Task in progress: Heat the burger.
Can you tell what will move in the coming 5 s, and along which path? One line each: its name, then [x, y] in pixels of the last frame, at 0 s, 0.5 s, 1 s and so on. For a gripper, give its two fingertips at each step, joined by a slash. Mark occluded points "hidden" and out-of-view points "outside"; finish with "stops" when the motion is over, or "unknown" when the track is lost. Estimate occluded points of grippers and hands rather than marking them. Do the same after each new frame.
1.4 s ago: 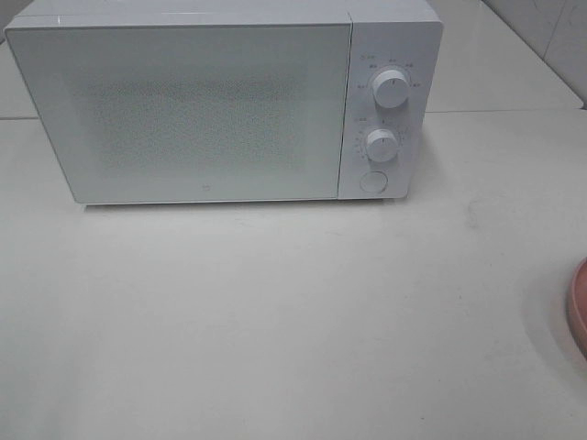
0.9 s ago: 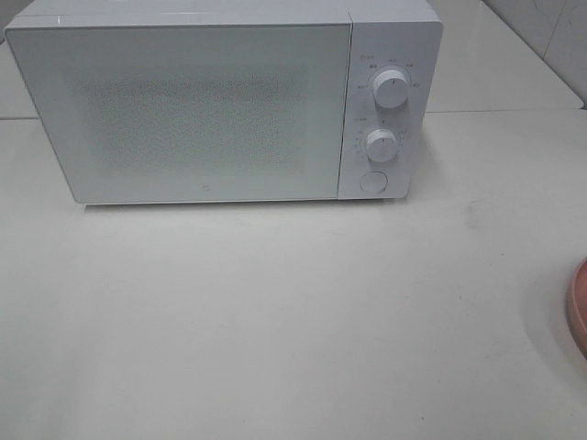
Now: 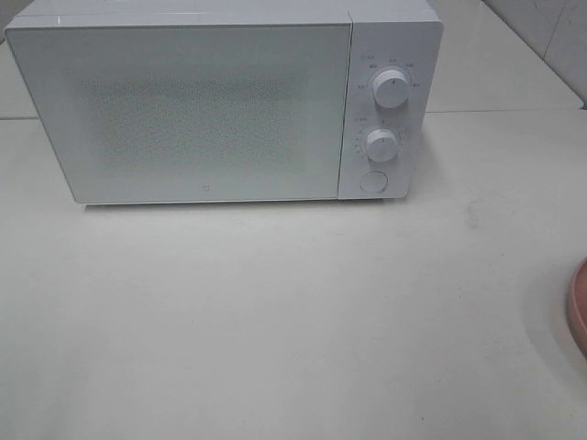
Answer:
black robot gripper: outside outside outside [561, 96]/[569, 96] [477, 147]/[486, 145] [415, 179]/[426, 179] [382, 203]/[393, 203] [385, 191]/[394, 193] [405, 190]/[408, 198] [406, 187]/[408, 195] [397, 188]/[398, 196]

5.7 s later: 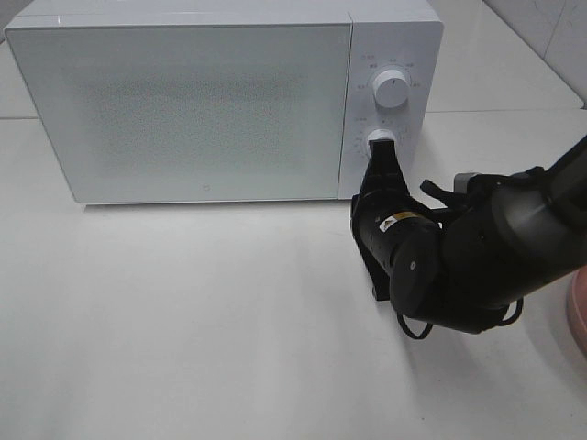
white microwave door: [191, 114] [191, 114] [191, 114] [191, 114] [191, 114] [191, 114] [170, 146] [149, 179] [86, 218] [70, 225] [70, 225]
black robot gripper: [361, 199]/[362, 206] [365, 184]/[366, 192] [375, 181]/[376, 189] [370, 180]/[371, 187] [371, 177]/[372, 184] [369, 178]/[370, 185] [369, 177]/[370, 185] [369, 177]/[370, 184] [371, 171]/[371, 179] [371, 189]/[373, 196] [403, 218]/[412, 222]

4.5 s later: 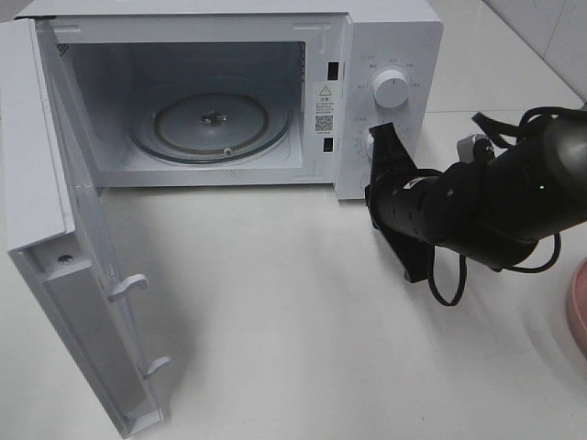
black robot gripper: [371, 189]/[373, 196] [403, 218]/[412, 222] [435, 246]/[450, 247] [468, 275]/[488, 272] [520, 297]/[561, 285] [545, 319]/[585, 307] [543, 331]/[585, 317] [553, 337]/[585, 320] [563, 342]/[585, 323] [571, 346]/[585, 326] [576, 345]/[585, 329]

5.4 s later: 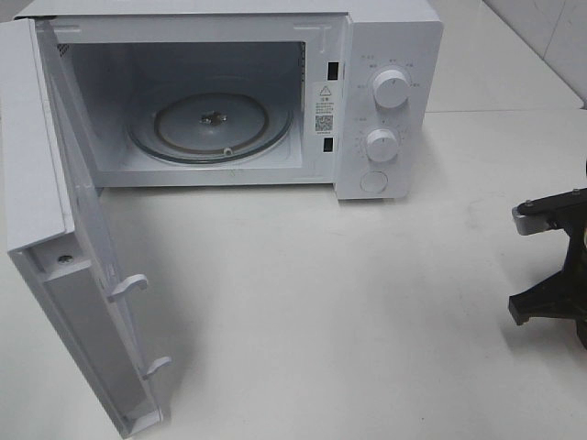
pink plate: hidden hidden hidden hidden [567, 293] [535, 283] [488, 288] [425, 287] [358, 285] [306, 276] [286, 246]
burger with lettuce: hidden hidden hidden hidden hidden [551, 231] [497, 240] [425, 238] [349, 232] [290, 223] [264, 200]
black robot gripper: [583, 345]/[585, 332] [582, 343]/[585, 330] [574, 337]/[579, 325] [566, 333]/[572, 321] [528, 328]/[533, 315] [501, 324]/[507, 310] [486, 334]/[490, 318] [441, 332]/[443, 315] [388, 329]/[389, 310] [350, 315]/[349, 296] [338, 278]/[335, 259]

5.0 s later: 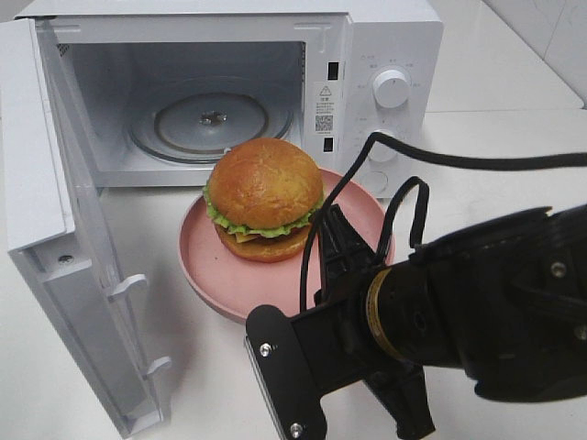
pink plate: [286, 246] [281, 237] [275, 229] [270, 220] [245, 191] [223, 170] [208, 149] [204, 134] [204, 117] [203, 107] [204, 107]
burger with lettuce: [264, 200] [261, 192] [257, 185] [254, 177] [234, 150] [216, 128] [202, 110] [197, 98] [197, 84] [196, 76] [196, 75]
black robot gripper: [338, 278]/[335, 259] [339, 263]/[336, 246] [341, 249]/[337, 233] [343, 235]/[338, 219] [316, 205]/[311, 190] [289, 181]/[283, 168] [262, 162]/[258, 148] [251, 147]/[248, 134] [241, 130]/[238, 118] [231, 120]/[228, 108] [228, 120]/[224, 108]

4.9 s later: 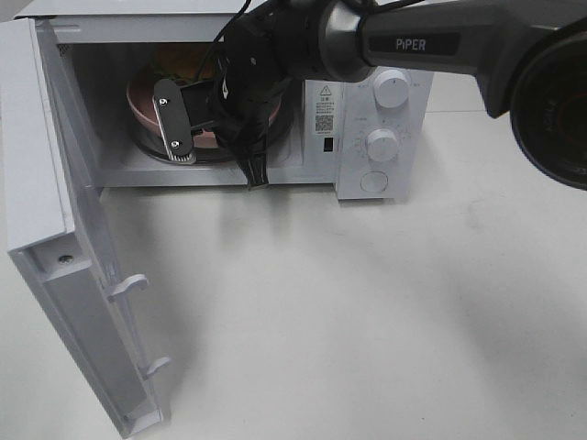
pink plate: [204, 104] [204, 115] stops
burger with lettuce: [196, 73] [196, 82] stops
black robot gripper: [228, 117]/[225, 105] [225, 129]/[221, 117] [222, 150]/[217, 105] [227, 167]/[221, 94] [236, 177]/[233, 79] [254, 192]/[259, 71] [280, 195]/[327, 69] [355, 225]/[410, 115] [459, 265]/[528, 153] [550, 295]/[580, 190] outside

